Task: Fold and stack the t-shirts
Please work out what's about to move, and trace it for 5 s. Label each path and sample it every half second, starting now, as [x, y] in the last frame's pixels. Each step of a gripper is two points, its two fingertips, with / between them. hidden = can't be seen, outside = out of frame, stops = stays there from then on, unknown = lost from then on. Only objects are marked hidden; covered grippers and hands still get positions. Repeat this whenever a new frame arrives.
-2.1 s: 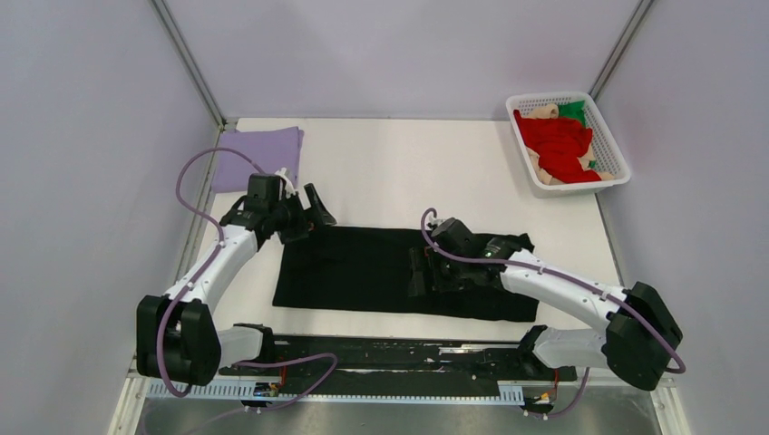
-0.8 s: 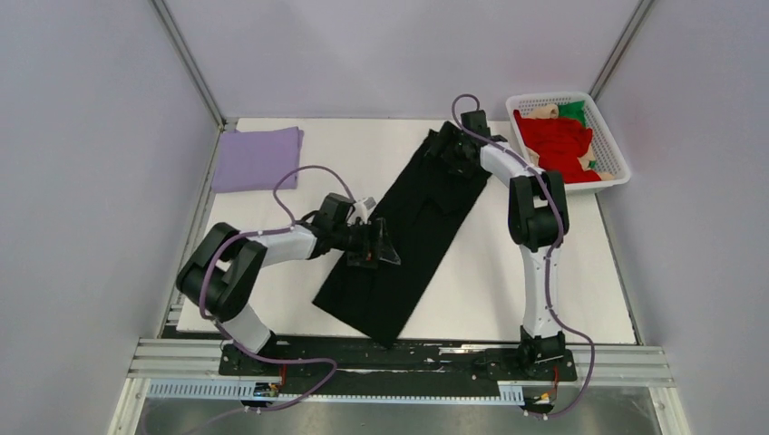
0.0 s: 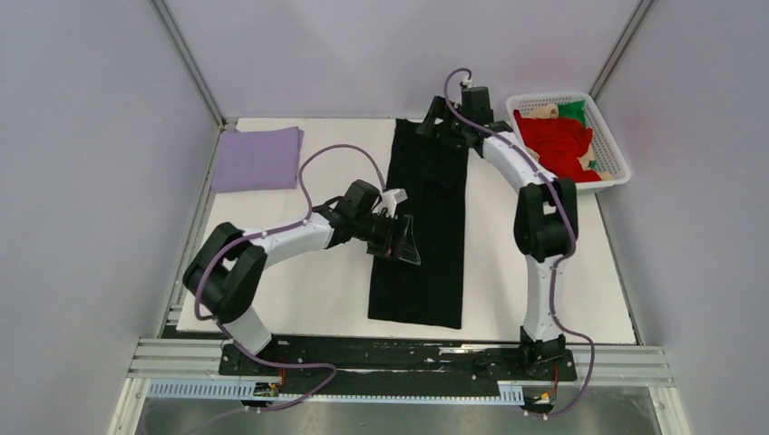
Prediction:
black t-shirt: [423, 225] [423, 225] [423, 225] [423, 225] [423, 223] [423, 211] [424, 191] [425, 184] stops
robot's left gripper: [398, 259]/[420, 262] [362, 298]/[384, 301] [372, 310]/[383, 311] [375, 312]/[375, 312] [374, 311]/[374, 311] [393, 265]/[393, 265] [392, 201]/[392, 201] [394, 185]/[394, 185] [379, 175]/[404, 170] [359, 219]/[386, 214] [375, 234]/[389, 232]
robot's right gripper: [421, 131]/[448, 140] [445, 232]/[474, 246] [442, 293]/[469, 305] [445, 318]/[469, 328] [452, 322]/[457, 324] [447, 275]/[448, 275] [454, 208]/[454, 209] [455, 192]/[457, 193] [445, 179]/[472, 194] [449, 220]/[476, 237] [451, 232]/[473, 247]

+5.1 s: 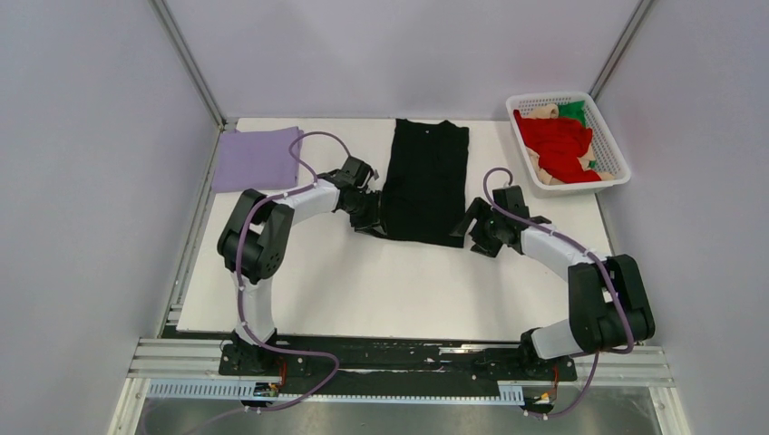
black t-shirt: [425, 184] [425, 184] [424, 198] [421, 220] [423, 211] [426, 206] [425, 203] [424, 201] [424, 202] [423, 210] [419, 219]
robot's left gripper: [378, 235]/[388, 233] [385, 236]/[385, 236] [377, 253]/[377, 253] [375, 245]/[375, 245] [385, 192]/[385, 192] [390, 170]/[390, 170] [390, 170]/[390, 170] [369, 176]/[395, 170] [392, 208]/[415, 203] [379, 244]/[403, 242] [380, 230]/[406, 228]
robot's right gripper: [452, 233]/[471, 247] [452, 241]/[459, 246] [452, 264]/[452, 264] [455, 255]/[456, 256] [471, 212]/[472, 212] [475, 181]/[475, 182] [471, 175]/[472, 176] [458, 170]/[479, 185] [436, 199]/[452, 218] [437, 237]/[452, 257] [430, 209]/[449, 224]

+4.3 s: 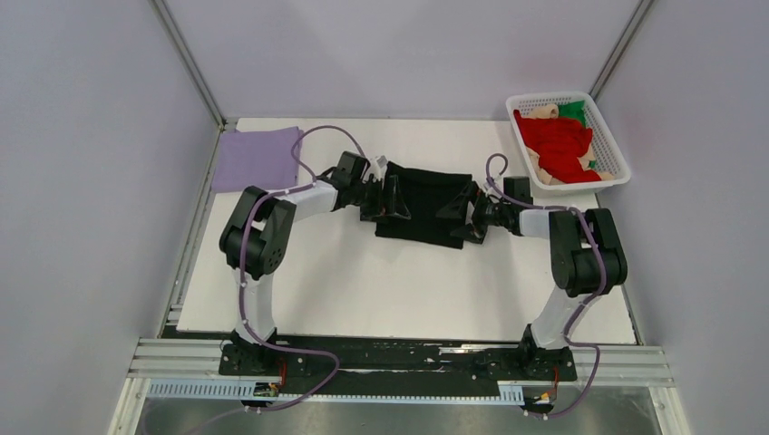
black t-shirt: [424, 207] [421, 215] [417, 224] [415, 230] [415, 230] [415, 230] [385, 212] [354, 193] [319, 168] [290, 147] [279, 140]
robot's left gripper: [388, 222]/[410, 218] [373, 257]/[399, 255] [379, 209]/[404, 205] [380, 206]/[404, 199] [355, 197]/[384, 192] [354, 227]/[382, 223] [375, 225]/[383, 225] [348, 195]/[348, 195] [289, 142]/[289, 142] [273, 119]/[273, 119] [267, 100]/[267, 100]
robot's right gripper: [437, 215]/[451, 235] [433, 236]/[451, 253] [427, 195]/[447, 211] [430, 185]/[447, 205] [451, 174]/[473, 193] [497, 192]/[519, 215] [513, 199]/[537, 224] [522, 202]/[548, 227] [528, 203]/[555, 229] stops

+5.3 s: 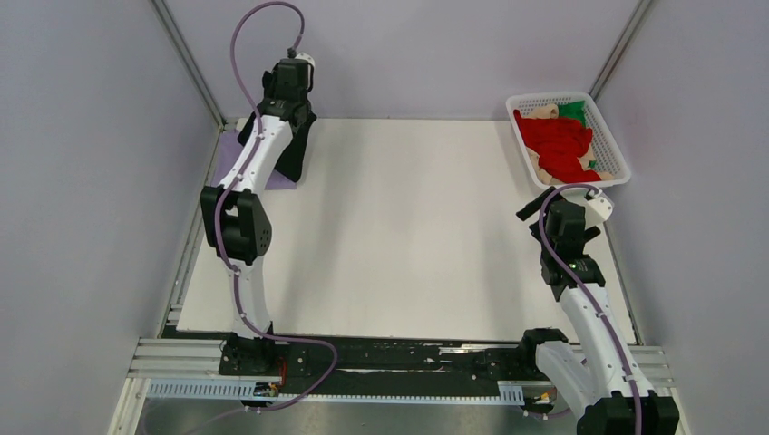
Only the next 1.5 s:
black t-shirt: [279, 138] [268, 150] stops
robot's left gripper: [266, 103]/[266, 103] [248, 126]/[251, 127] [223, 129]/[254, 129] [273, 164]/[303, 155]
robot's right gripper: [529, 205]/[557, 231] [528, 209]/[555, 234] [527, 206]/[555, 232] [513, 208]/[541, 231]

